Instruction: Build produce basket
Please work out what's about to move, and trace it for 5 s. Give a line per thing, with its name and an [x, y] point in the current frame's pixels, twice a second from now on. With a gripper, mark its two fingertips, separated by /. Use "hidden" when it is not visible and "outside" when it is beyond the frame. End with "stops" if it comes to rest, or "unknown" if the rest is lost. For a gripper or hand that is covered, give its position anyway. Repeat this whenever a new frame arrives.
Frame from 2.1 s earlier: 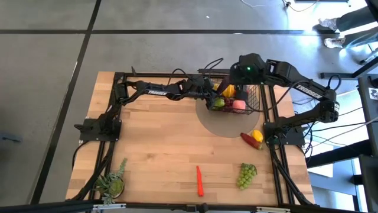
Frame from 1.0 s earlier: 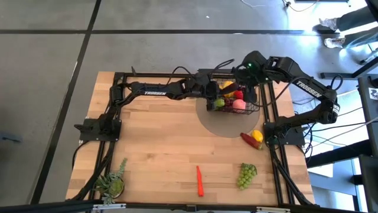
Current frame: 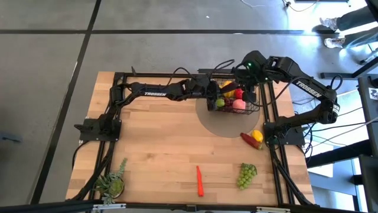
purple eggplant: [229, 88] [229, 88] [228, 87] [226, 87] [222, 92] [219, 94] stops
robot's left gripper: [222, 90]/[223, 92] [220, 87]/[221, 90] [216, 92]/[216, 95] [204, 87]/[206, 91] [198, 78]/[199, 82] [195, 73]/[197, 77] [194, 74]/[196, 78] [194, 75]/[196, 78] [188, 78]/[190, 81] [190, 84]/[192, 86] [191, 94]/[193, 96]
robot's right gripper: [237, 87]/[238, 83] [237, 87]/[238, 83] [238, 87]/[238, 83] [236, 86]/[236, 82] [231, 90]/[232, 86] [223, 94]/[223, 90] [222, 95]/[222, 88] [224, 94]/[225, 86] [229, 93]/[232, 84] [235, 96]/[238, 88] [237, 105]/[239, 97]

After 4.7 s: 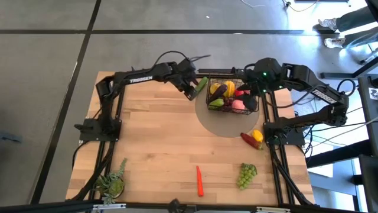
green grape bunch: [246, 176] [246, 176] [246, 176] [246, 176] [246, 176] [246, 176] [246, 176] [246, 176] [246, 176] [246, 168] [247, 158]
robot's left gripper: [191, 90]/[193, 92] [193, 98]/[195, 100] [196, 105]/[198, 108] [199, 108]/[201, 110] [199, 112]/[201, 115] [200, 114]/[201, 116] [204, 126]/[204, 129] stops
robot's right gripper: [235, 99]/[237, 91] [245, 115]/[246, 107] [263, 138]/[263, 130] [274, 152]/[270, 144] [257, 163]/[253, 155] [255, 171]/[249, 164] [252, 173]/[246, 167] [250, 172]/[244, 166] [247, 171]/[245, 168] [246, 170]/[246, 170] [248, 159]/[248, 159]

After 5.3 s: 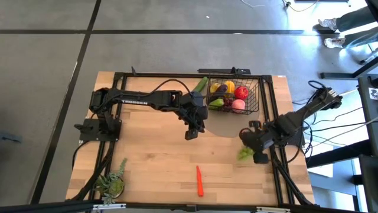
green grape bunch: [247, 151] [244, 112] [240, 92] [234, 92] [230, 94] [230, 95] [231, 96] stops
robot's left gripper: [205, 128]/[205, 131] [210, 125]/[209, 129] [215, 114]/[215, 118] [214, 107]/[215, 111] [214, 103]/[214, 107] [214, 103]/[214, 107] [214, 103]/[214, 107] [206, 97]/[208, 99] [192, 90]/[195, 91] [188, 87]/[191, 88] [190, 88]/[192, 89]
robot's right gripper: [247, 147]/[247, 147] [248, 106]/[248, 106] [247, 82]/[247, 82] [239, 85]/[240, 85] [233, 90]/[233, 90] [231, 91]/[231, 90] [230, 92]/[231, 88] [231, 86]/[232, 82] [234, 86]/[235, 82] [234, 87]/[234, 82] [234, 82]/[235, 78]

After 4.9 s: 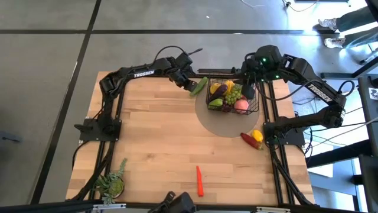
robot's left gripper: [190, 88]/[192, 89] [190, 87]/[192, 89] [191, 87]/[195, 89] [191, 88]/[196, 93] [192, 90]/[197, 95] [192, 89]/[196, 95] [191, 90]/[195, 95] [192, 90]/[195, 95] [192, 90]/[194, 94] [193, 92]/[194, 95] [190, 90]/[192, 92]

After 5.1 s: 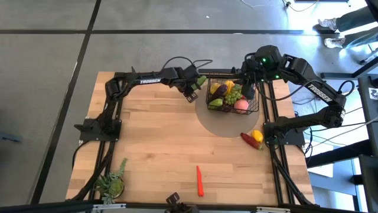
green cucumber: [197, 84] [190, 73] [205, 71] [217, 73] [219, 77] [219, 79] [218, 84] [217, 86] stops
robot's left gripper: [189, 89]/[191, 92] [181, 79]/[183, 82] [195, 80]/[196, 84] [206, 79]/[207, 83] [208, 82]/[209, 85] [207, 83]/[208, 87] [205, 86]/[206, 90] [206, 88]/[206, 92] stops
robot's right gripper: [234, 82]/[235, 78] [234, 82]/[235, 78] [233, 81]/[234, 77] [232, 80]/[233, 76] [234, 77]/[235, 73] [232, 77]/[234, 72] [234, 87]/[233, 78] [231, 86]/[230, 78] [226, 88]/[225, 80] [225, 89]/[224, 81] [224, 90]/[223, 82]

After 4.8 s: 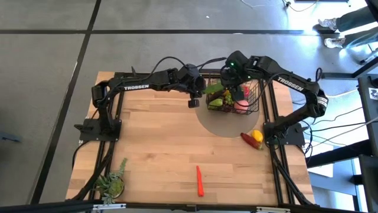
green cucumber: [216, 87] [216, 87] [216, 86] [217, 87] [218, 88] [225, 89] [238, 90] [239, 95] [244, 104] [243, 105] [242, 106]
robot's left gripper: [205, 89]/[205, 93] [205, 89]/[205, 93] [204, 85]/[204, 90] [203, 83]/[203, 88] [198, 87]/[199, 92] [192, 86]/[193, 91] stops
robot's right gripper: [225, 89]/[223, 81] [224, 89]/[223, 84] [223, 88]/[222, 83] [223, 88]/[222, 83] [226, 89]/[226, 84] [234, 93]/[234, 88] [244, 99]/[244, 94] [249, 98]/[250, 93] [253, 107]/[254, 103] [252, 110]/[253, 106] [249, 111]/[250, 103]

